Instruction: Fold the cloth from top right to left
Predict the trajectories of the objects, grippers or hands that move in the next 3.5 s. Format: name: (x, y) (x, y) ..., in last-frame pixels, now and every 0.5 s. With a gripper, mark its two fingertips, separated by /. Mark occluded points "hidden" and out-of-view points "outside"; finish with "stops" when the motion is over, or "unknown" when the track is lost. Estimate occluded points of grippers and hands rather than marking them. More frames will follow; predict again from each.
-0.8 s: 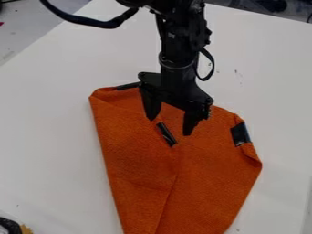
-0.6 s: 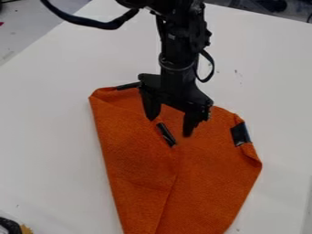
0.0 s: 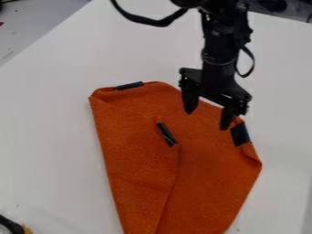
orange cloth: (173, 156) (173, 156) (173, 156) (173, 156) (173, 154) (164, 157) (155, 163) (149, 165)
black robot gripper: (189, 114)/(223, 130) (220, 121)/(254, 136) (235, 117)/(268, 134) (241, 127)/(252, 131) (241, 119)/(247, 121) (214, 122)/(220, 124) (179, 139)/(185, 140) (153, 142)/(159, 143)

